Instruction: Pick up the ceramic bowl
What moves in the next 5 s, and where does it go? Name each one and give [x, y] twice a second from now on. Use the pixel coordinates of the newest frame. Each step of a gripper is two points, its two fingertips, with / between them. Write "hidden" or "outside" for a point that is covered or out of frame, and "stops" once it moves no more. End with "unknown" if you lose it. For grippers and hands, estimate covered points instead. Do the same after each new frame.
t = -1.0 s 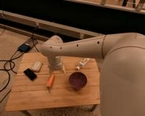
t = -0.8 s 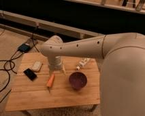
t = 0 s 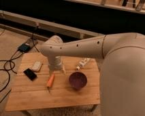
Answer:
purple ceramic bowl: [78, 81] [78, 81] [78, 81] [78, 81] [78, 81] [78, 81] [78, 81] [77, 81] [77, 81] [77, 77] [78, 73]
robot's right gripper: [51, 77]/[65, 75] [51, 77]/[65, 75] [51, 77]/[65, 75] [51, 77]/[65, 75] [56, 76]/[69, 74] [61, 75]/[73, 73] [64, 76]/[75, 74] [65, 78]/[76, 76] [66, 78]/[76, 77] [69, 77]/[72, 77] [70, 74]/[71, 74]

